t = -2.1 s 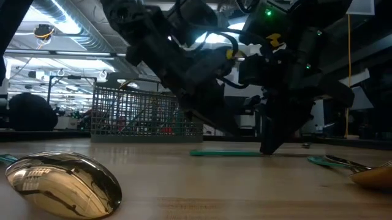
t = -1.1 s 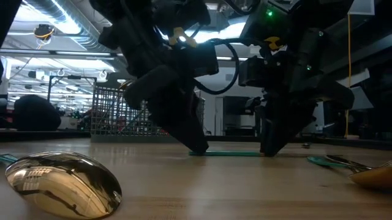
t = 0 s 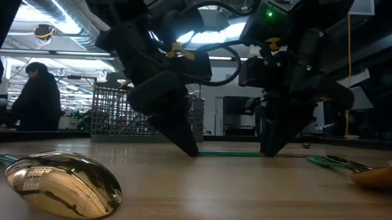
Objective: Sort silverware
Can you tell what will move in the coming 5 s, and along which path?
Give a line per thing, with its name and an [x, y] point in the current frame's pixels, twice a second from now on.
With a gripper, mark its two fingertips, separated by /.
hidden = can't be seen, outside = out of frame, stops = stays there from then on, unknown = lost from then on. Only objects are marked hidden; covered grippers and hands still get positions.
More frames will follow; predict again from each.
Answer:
gold knife with green handle: [257, 154] [256, 153] [256, 153] [256, 153] [256, 153] [257, 153] [259, 153] [260, 153] [264, 154] [264, 154] [267, 155]
robot's left gripper: [195, 155]/[195, 157] [197, 155]/[197, 156] [199, 154]/[200, 156] [211, 141]/[213, 143] [216, 137]/[220, 138] [213, 155]/[216, 159] [203, 166]/[204, 167] [202, 167]/[202, 168] [212, 158]/[214, 161] [202, 170]/[205, 173] [204, 174]/[206, 174]
robot's right gripper: [274, 159]/[270, 158] [268, 144]/[264, 144] [268, 143]/[264, 143] [268, 130]/[264, 130] [279, 116]/[276, 116] [292, 119]/[288, 119] [291, 119]/[287, 118] [290, 121]/[287, 120] [295, 120]/[292, 120] stops

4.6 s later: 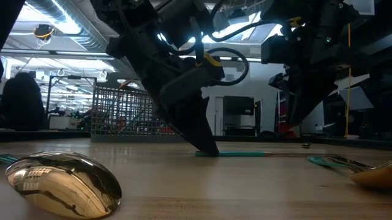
gold knife with green handle: [264, 154] [268, 155] [269, 155] [268, 155] [266, 155] [268, 155] [272, 156] [274, 156] [274, 156] [272, 156] [268, 155]
robot's left gripper: [201, 173]/[203, 175] [205, 174]/[207, 173] [206, 171]/[208, 172] [203, 169]/[205, 171] [203, 168]/[205, 170] [203, 164]/[205, 166] [210, 160]/[212, 162] [212, 165]/[214, 167] [211, 165]/[215, 169] [207, 169]/[208, 172] [205, 165]/[205, 170]
robot's right gripper: [295, 120]/[292, 120] [295, 120]/[292, 120] [305, 132]/[298, 133] [295, 149]/[281, 148] [298, 158]/[285, 158] [295, 158]/[292, 159] [296, 159]/[293, 159] [296, 159]/[293, 159] [294, 158]/[292, 159] [290, 157]/[287, 157] [289, 155]/[282, 156]

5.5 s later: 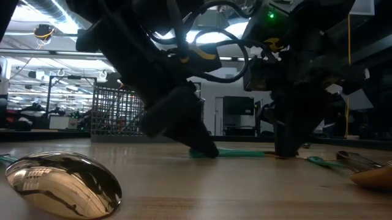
gold knife with green handle: [269, 154] [269, 153] [262, 151] [259, 150] [255, 148] [242, 127] [213, 84] [166, 64] [159, 51] [167, 34] [168, 31]
robot's left gripper: [209, 159]/[211, 164] [213, 156]/[214, 160] [216, 157]/[219, 160] [219, 160]/[219, 160] [219, 153]/[219, 153] [218, 138]/[219, 138] [195, 74]/[195, 74] [142, 64]/[143, 64] [147, 61]/[148, 61] [153, 49]/[154, 48] [154, 48]/[154, 47]
robot's right gripper: [289, 154]/[282, 156] [285, 154]/[285, 154] [274, 150]/[274, 150] [275, 150]/[274, 150] [270, 139]/[266, 140] [257, 75]/[255, 76] [261, 45]/[260, 46] [251, 34]/[251, 34] [219, 24]/[220, 25] [204, 22]/[204, 25] [199, 16]/[198, 19]

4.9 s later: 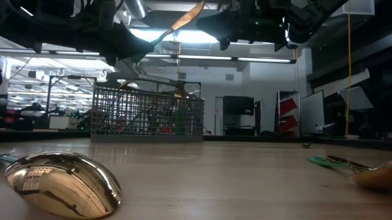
gold knife with green handle: [168, 32] [168, 29] [168, 29] [168, 29] [168, 29] [167, 34] [165, 46] [149, 72] [151, 90] [152, 101] [153, 100]
robot's left gripper: [154, 48]/[154, 47] [154, 47]/[154, 46] [154, 46]/[155, 46] [154, 47]/[155, 46] [154, 48]/[155, 46] [148, 36]/[150, 31] [129, 50]/[131, 45] [122, 71]/[124, 66] [121, 70]/[122, 64] [118, 74]/[118, 67] [110, 45]/[101, 30]
robot's right gripper: [199, 16]/[198, 19] [197, 1]/[196, 5] outside/[192, 3] [192, 2]/[192, 3] [192, 1]/[192, 2] [192, 8]/[192, 9] [186, 22]/[186, 22] [157, 47]/[157, 47] [154, 55]/[156, 55] [165, 51]/[168, 52] [194, 34]/[196, 35]

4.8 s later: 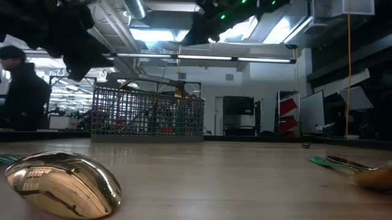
gold spoon with green handle: [52, 181] [52, 181] [52, 181] [56, 178] [73, 167] [98, 151] [109, 153] [115, 155] [119, 156] [128, 142] [150, 106]
robot's left gripper: [113, 65]/[110, 54] [102, 35]/[82, 15] [70, 136]/[13, 135] [68, 165]/[22, 176] [59, 167]/[56, 167] [97, 153]/[97, 153] [122, 152]/[121, 153] [130, 151]/[124, 152] [135, 153]/[127, 156] [139, 168]/[137, 169] [178, 114]/[178, 114]
robot's right gripper: [182, 39]/[184, 40] [208, 28]/[209, 30] [215, 18]/[214, 21] outside/[216, 4] outside outside outside outside outside outside outside

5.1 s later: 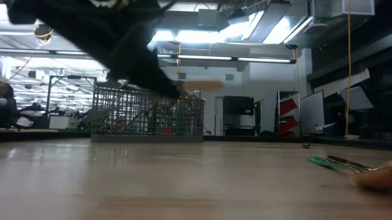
gold spoon with green handle: [154, 99] [144, 76] [134, 54] [127, 76] [122, 91] [121, 94] [114, 100] stops
robot's left gripper: [180, 96]/[180, 96] [148, 49]/[148, 49] [145, 45]/[145, 45] [138, 70]/[138, 70] [135, 82]/[136, 82] [134, 82]/[138, 82] [135, 77]/[140, 77] [133, 56]/[138, 54] [132, 42]/[135, 39] [133, 42]/[135, 38] [133, 51]/[136, 48]
robot's right gripper: outside [298, 32]/[295, 34] [295, 48]/[292, 49] [296, 49]/[293, 50] [296, 49]/[293, 50] [299, 57]/[297, 58] [298, 59]/[300, 59] [307, 76]/[311, 76] [304, 99]/[304, 98] [317, 136]/[311, 133] [312, 140]/[306, 138]

